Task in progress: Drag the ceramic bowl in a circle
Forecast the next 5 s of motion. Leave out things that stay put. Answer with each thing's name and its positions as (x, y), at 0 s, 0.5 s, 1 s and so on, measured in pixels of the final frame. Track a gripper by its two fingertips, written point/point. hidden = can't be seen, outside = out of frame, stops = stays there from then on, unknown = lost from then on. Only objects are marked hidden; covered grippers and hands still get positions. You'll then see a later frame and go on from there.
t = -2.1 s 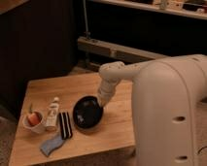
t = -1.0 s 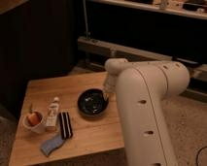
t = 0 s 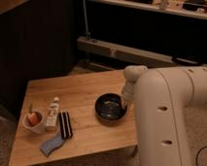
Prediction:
black ceramic bowl: (111, 108) (110, 115) (100, 116) (90, 117) (83, 113) (85, 104) (91, 102) (99, 105) (105, 109) (103, 118) (94, 122)
robot's right gripper: (121, 107)/(125, 107) (122, 111)/(126, 110) (115, 111)/(119, 110) (100, 110)/(104, 108) (93, 105)/(97, 103) (95, 97)/(99, 96) (101, 98)/(105, 97) (113, 101)/(117, 101) (116, 106)/(121, 106) (115, 114)/(120, 113) (106, 114)/(110, 113)

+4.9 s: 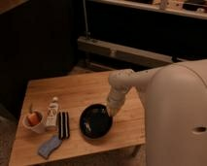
black ceramic bowl: (96, 122) (89, 119) (83, 113) (84, 108) (94, 107) (100, 110) (105, 114) (101, 123) (94, 123) (86, 120) (81, 117)
robot's right gripper: (108, 114)/(112, 113) (98, 113)/(102, 111) (92, 106)/(96, 104) (93, 100)/(97, 99) (104, 103)/(108, 102) (116, 107)/(120, 106) (117, 111)/(121, 110) (112, 116)/(117, 115) (104, 116)/(108, 115) (96, 112)/(100, 111) (91, 109)/(95, 108)

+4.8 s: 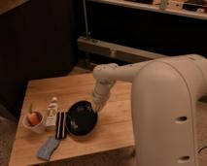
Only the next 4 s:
black ceramic bowl: (81, 119) (81, 115) (87, 107) (98, 106) (100, 106) (101, 109) (101, 122) (93, 128) (85, 130)
robot's right gripper: (93, 111)/(97, 109) (91, 107)/(95, 106) (98, 103)/(102, 102) (110, 106)/(114, 106) (113, 108)/(117, 108) (114, 111)/(118, 111) (113, 121)/(117, 121) (105, 122)/(110, 121) (94, 122)/(98, 120)

